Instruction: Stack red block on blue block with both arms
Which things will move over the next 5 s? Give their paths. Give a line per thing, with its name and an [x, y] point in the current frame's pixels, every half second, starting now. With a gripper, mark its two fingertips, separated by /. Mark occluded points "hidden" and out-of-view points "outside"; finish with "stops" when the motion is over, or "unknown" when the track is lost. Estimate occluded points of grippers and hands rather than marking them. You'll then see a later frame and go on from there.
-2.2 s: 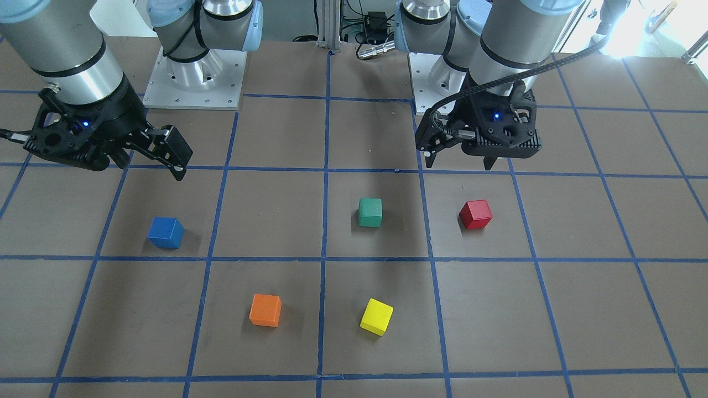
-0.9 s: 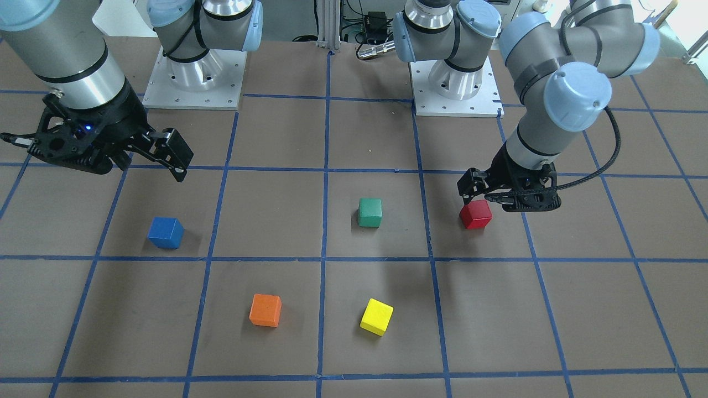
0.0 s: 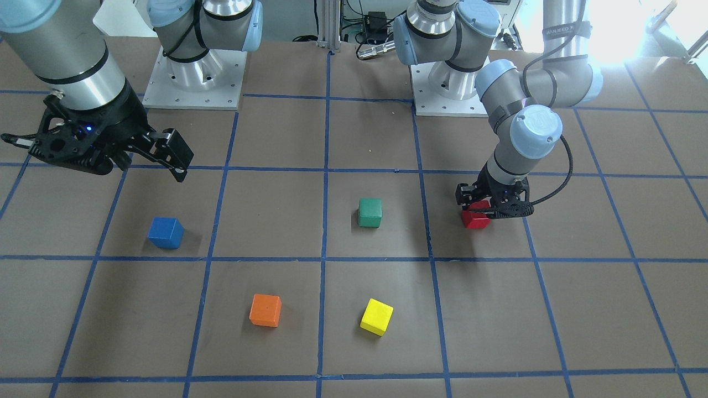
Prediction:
red block: [476, 214] [483, 227] [411, 227] [349, 228] [328, 233] [315, 237] stops
robot's left gripper: [493, 204]/[462, 207] [494, 218]/[472, 219] [430, 223]/[406, 223] [348, 219]/[323, 219] [336, 227]/[312, 228] [328, 229]/[302, 231] [343, 231]/[302, 233] [398, 224]/[352, 229] [475, 184]/[424, 188] [483, 156]/[434, 157] [477, 150]/[430, 148]
robot's right gripper: [182, 178]/[131, 167] [182, 178]/[131, 167] [182, 177]/[131, 167] [182, 178]/[131, 167] [182, 178]/[130, 167] [182, 178]/[131, 167] [184, 177]/[133, 167] [212, 178]/[164, 168] [292, 209]/[248, 198] [326, 229]/[286, 218] [326, 237]/[286, 225]

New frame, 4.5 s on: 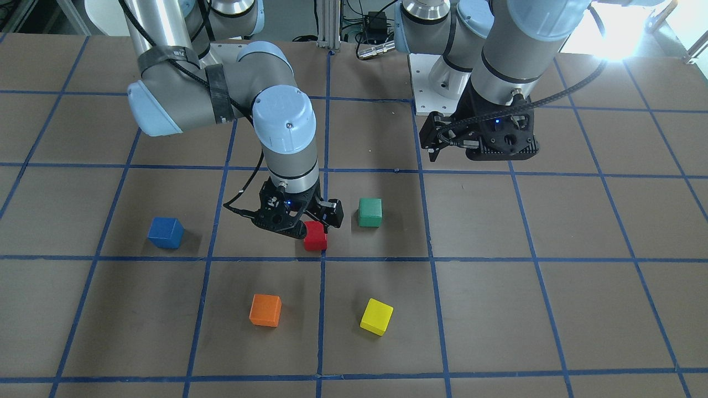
red block: [315, 237] [315, 237] [315, 237] [315, 237] [315, 237] [315, 237] [309, 236] [287, 236] [229, 213] [193, 208] [170, 213]
robot's right gripper: [326, 228]/[285, 217] [327, 237]/[287, 225] [326, 240]/[287, 229] [328, 246]/[290, 235] [331, 244]/[294, 234] [332, 241]/[295, 232] [325, 244]/[301, 238] [300, 241]/[278, 234] [236, 217]/[213, 212] [209, 211]/[185, 207] [181, 220]/[157, 215]

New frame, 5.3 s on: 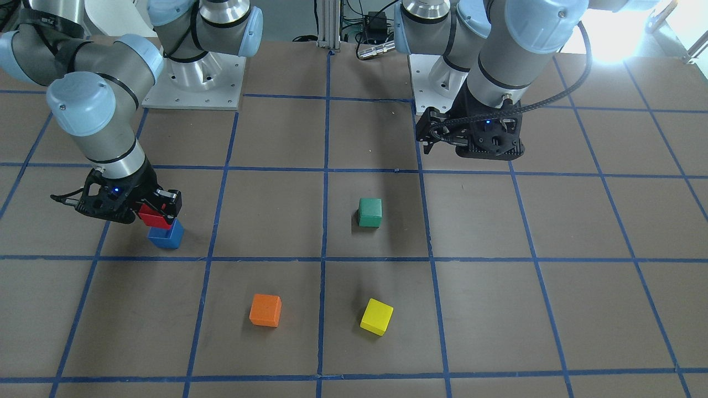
robot's right gripper: [171, 221]/[147, 216] [170, 223]/[146, 219] [171, 223]/[146, 219] [171, 223]/[147, 220] [170, 224]/[145, 220] [168, 224]/[143, 221] [167, 224]/[143, 221] [168, 227]/[144, 224] [172, 228]/[146, 225] [175, 228]/[144, 225] [168, 223]/[127, 218]

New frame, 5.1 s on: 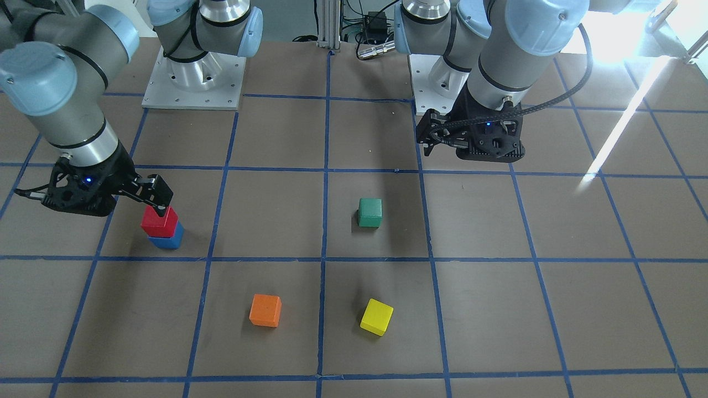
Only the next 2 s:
robot's left gripper: [475, 155]/[428, 153] [474, 156]/[427, 155] [480, 154]/[431, 152] [493, 159]/[441, 157] [507, 155]/[454, 156]
robot's right gripper: [164, 215]/[119, 209] [187, 169]/[134, 164] [189, 167]/[136, 159] [171, 190]/[119, 180] [177, 193]/[125, 182]

